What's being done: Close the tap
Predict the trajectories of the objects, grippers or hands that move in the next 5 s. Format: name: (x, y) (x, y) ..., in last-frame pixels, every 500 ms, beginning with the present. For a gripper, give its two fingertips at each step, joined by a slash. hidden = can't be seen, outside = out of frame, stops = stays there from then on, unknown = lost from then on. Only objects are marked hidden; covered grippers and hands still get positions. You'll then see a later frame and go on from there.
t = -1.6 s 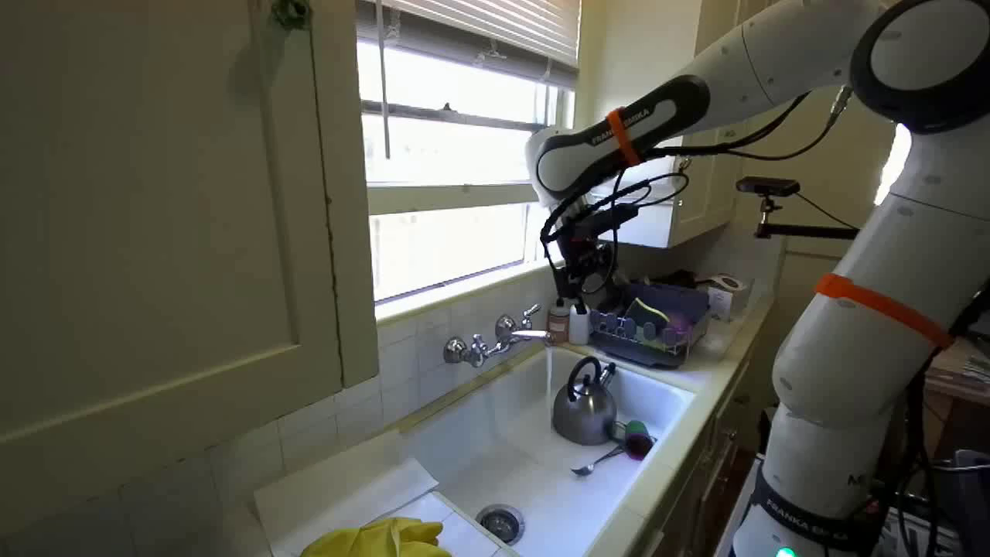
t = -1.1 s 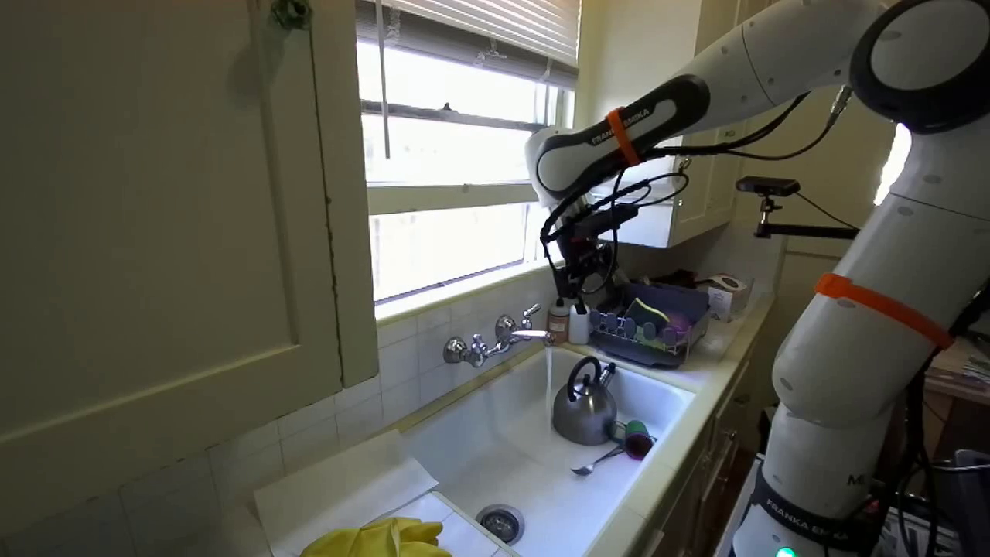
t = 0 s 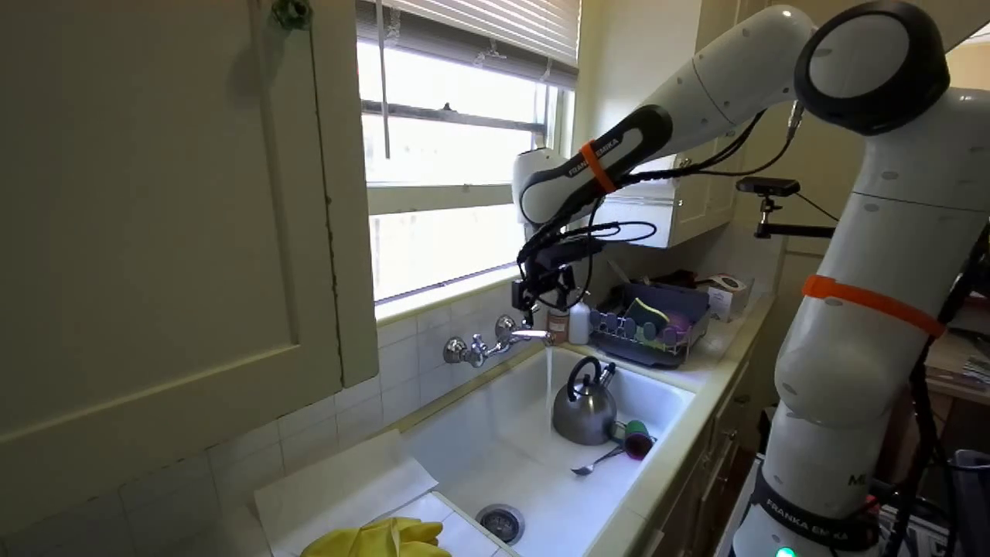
gripper: (562, 311)/(532, 324) (542, 326)/(511, 337) (540, 324)/(509, 335) (521, 334)/(489, 341) (504, 338)/(471, 342) (497, 342)/(465, 346) (486, 347)/(470, 350) stops

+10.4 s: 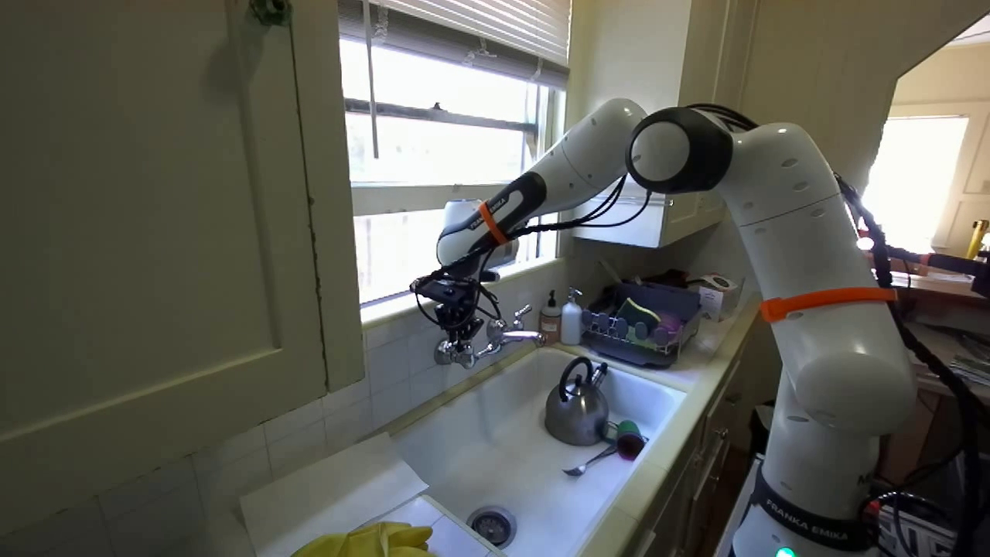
gripper: (461, 350)/(454, 347) (460, 350)/(455, 347) (460, 350)/(454, 347) (459, 350)/(454, 346) (459, 350)/(454, 346) (460, 348)/(448, 338) (463, 347)/(445, 331) (465, 341)/(445, 326) (487, 323)/(459, 313) (528, 305)/(493, 302) (545, 293)/(510, 295)

